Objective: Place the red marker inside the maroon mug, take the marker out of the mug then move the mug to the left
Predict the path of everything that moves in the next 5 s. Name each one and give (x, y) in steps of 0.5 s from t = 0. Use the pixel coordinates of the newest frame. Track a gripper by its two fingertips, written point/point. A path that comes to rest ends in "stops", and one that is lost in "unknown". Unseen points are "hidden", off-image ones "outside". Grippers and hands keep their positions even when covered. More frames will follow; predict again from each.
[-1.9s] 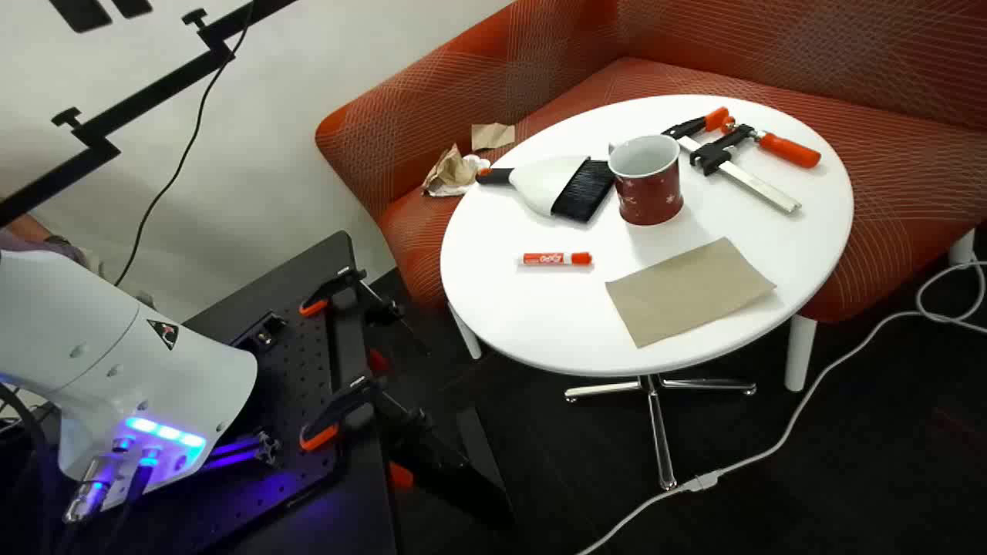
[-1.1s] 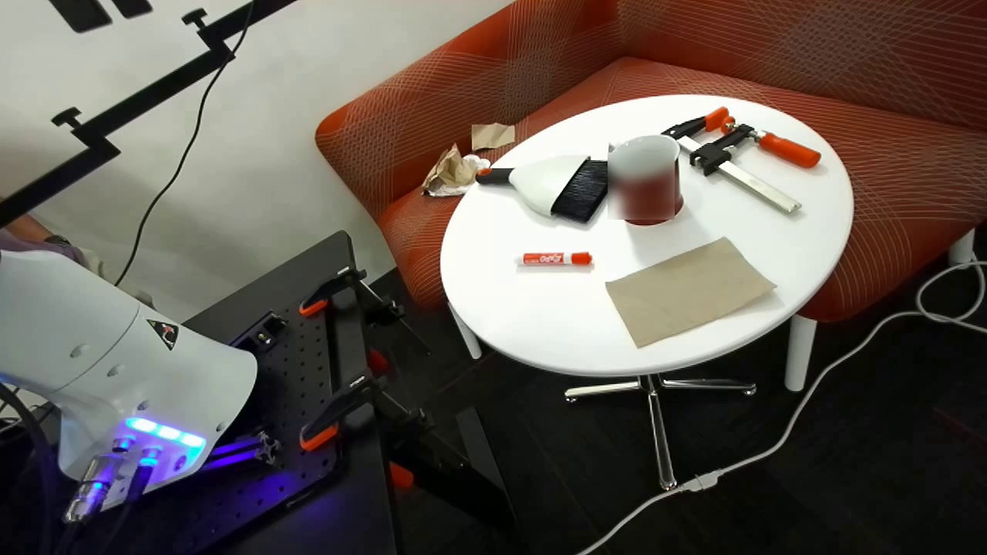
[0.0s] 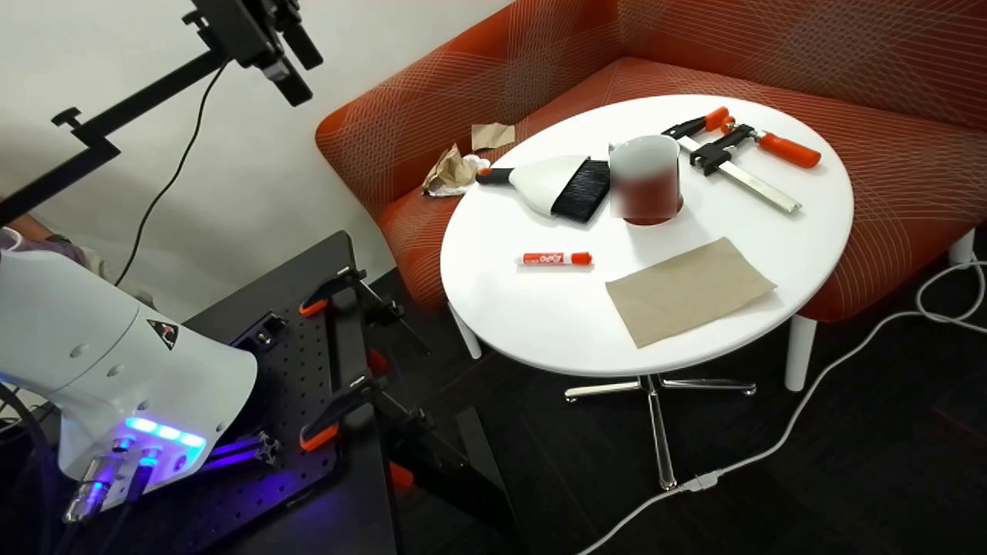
red marker: (555, 259) (555, 259) (555, 259) (555, 259) (555, 259) (555, 259) (555, 259) (555, 259) (551, 252) (545, 240) (538, 227)
gripper: (310, 98)/(318, 65) (405, 138)/(409, 98) (452, 170)/(456, 129) (452, 170)/(455, 129) (481, 190)/(487, 148) (532, 233)/(541, 189) (550, 256)/(560, 214) (561, 264)/(572, 222) (568, 267)/(578, 237) (574, 262)/(577, 253) (559, 235)/(562, 227)

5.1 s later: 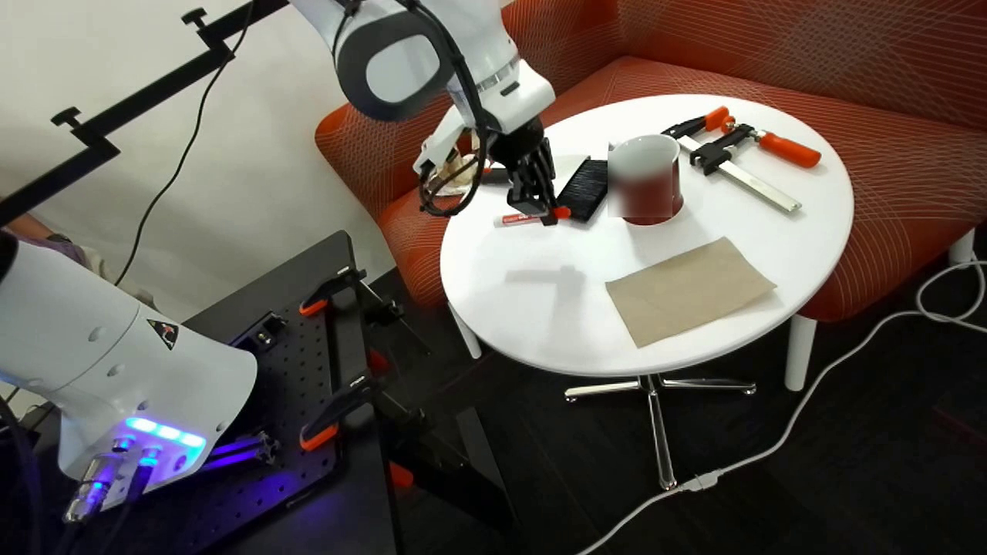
red marker: (532, 217) (538, 156) (565, 101) (605, 93) (641, 90) (653, 114) (667, 132) (658, 149) (652, 162) stops
gripper: (553, 222)/(555, 214) (561, 151)/(562, 143) (588, 88)/(589, 81) (639, 66)/(640, 58) (662, 75)/(665, 67) (673, 98)/(677, 91) (685, 118)/(690, 110) (679, 129)/(691, 108) (672, 112)/(694, 75) (663, 90)/(672, 60) (634, 71)/(623, 49)

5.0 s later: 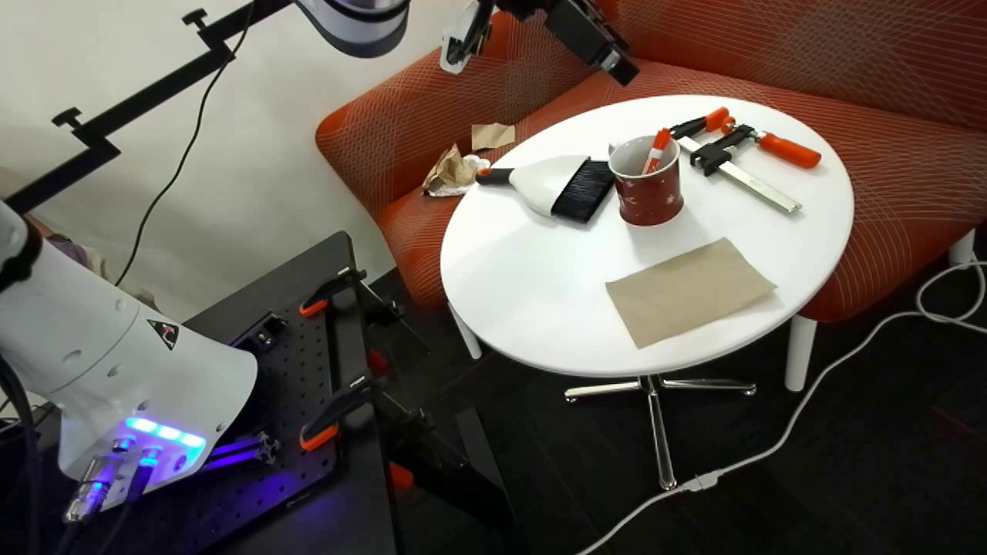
gripper: (634, 71)/(623, 49) (559, 86)/(543, 69) (529, 106)/(510, 88) (544, 124)/(523, 105) (581, 137)/(557, 116) (602, 139)/(577, 119) (610, 144)/(585, 125) (618, 141)/(603, 131) (630, 145)/(619, 137) (647, 156)/(636, 148) (660, 161)/(649, 152)

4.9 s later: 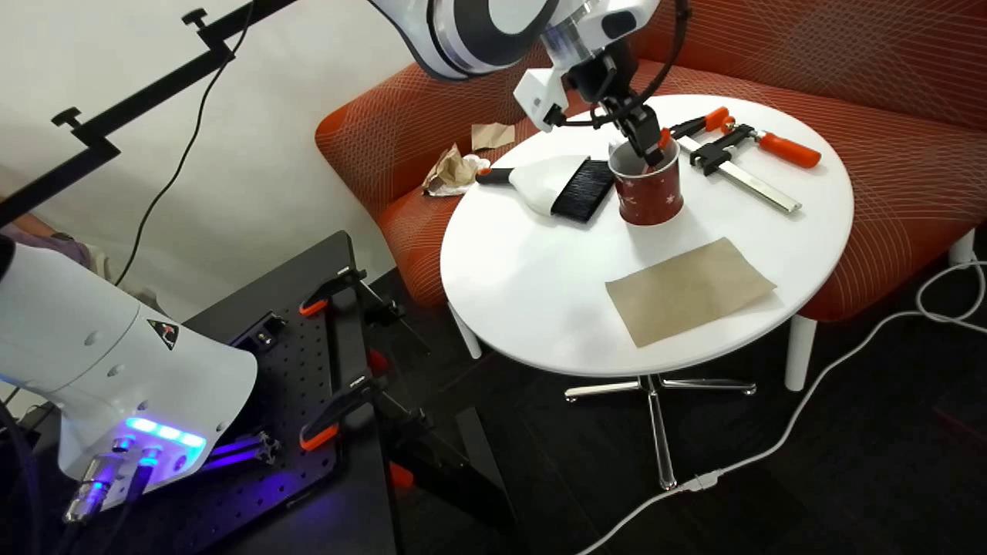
red marker: (652, 162) (655, 162) (648, 151) (639, 111) (609, 107) (561, 161) (524, 199) (523, 225) (538, 243) (549, 252) (552, 261)
gripper: (657, 160)/(646, 151) (661, 159)/(655, 154) (658, 145)/(652, 140) (650, 100)/(644, 95) (619, 88)/(613, 82) (574, 160)/(571, 153) (526, 193)/(525, 185) (529, 224)/(528, 216) (550, 245)/(549, 237) (561, 254)/(559, 239) (575, 249)/(569, 212)

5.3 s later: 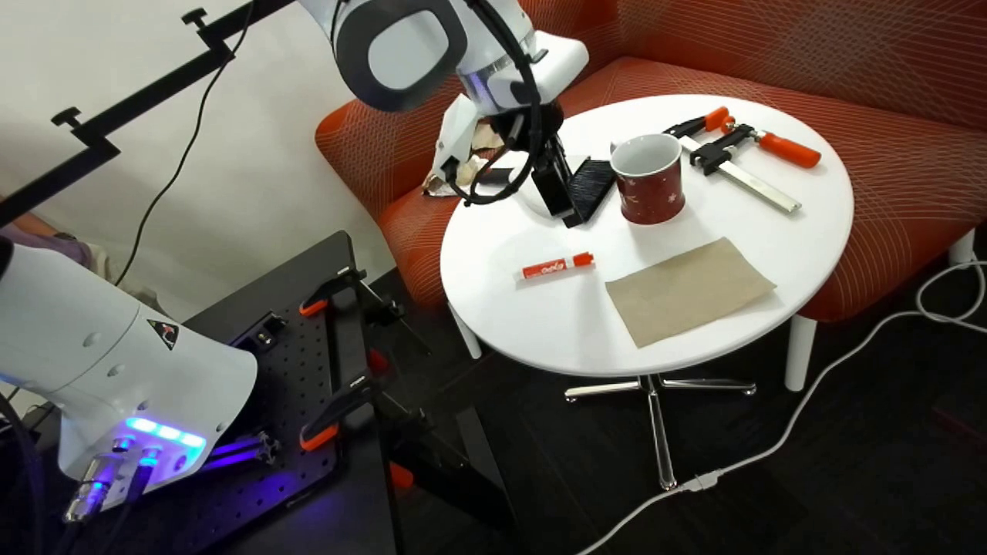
maroon mug: (648, 179) (648, 179) (648, 179) (648, 179) (648, 179) (648, 179) (648, 179) (649, 176) (652, 172) (639, 161) (595, 158)
gripper: (576, 221)/(568, 183) (585, 150)/(568, 121) (601, 104)/(585, 78) (614, 107)/(603, 83) (641, 124)/(629, 99) (650, 144)/(640, 115) (650, 156)/(644, 133) (653, 153)/(651, 147) (653, 151)/(652, 148) (639, 140)/(638, 138) (598, 133)/(597, 130)

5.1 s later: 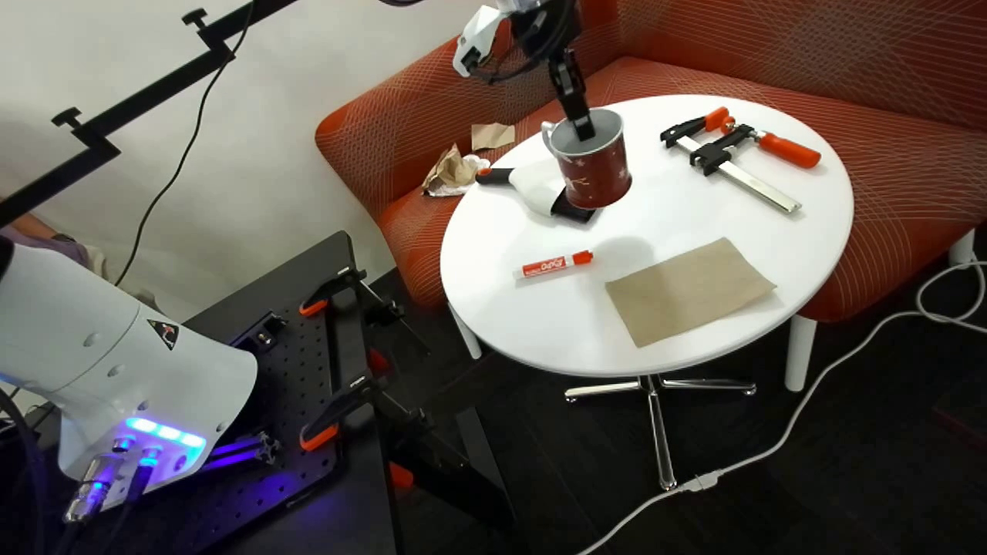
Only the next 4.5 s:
maroon mug: (589, 157) (514, 181) (469, 196) (467, 200) (481, 207) (498, 207) stops
gripper: (589, 135)/(588, 132) (510, 162)/(509, 159) (464, 179)/(462, 176) (460, 185)/(458, 183) (474, 190)/(472, 188) (491, 191)/(489, 189) (493, 191)/(491, 189) (494, 191)/(491, 189) (498, 191)/(487, 184) (503, 169)/(478, 156)

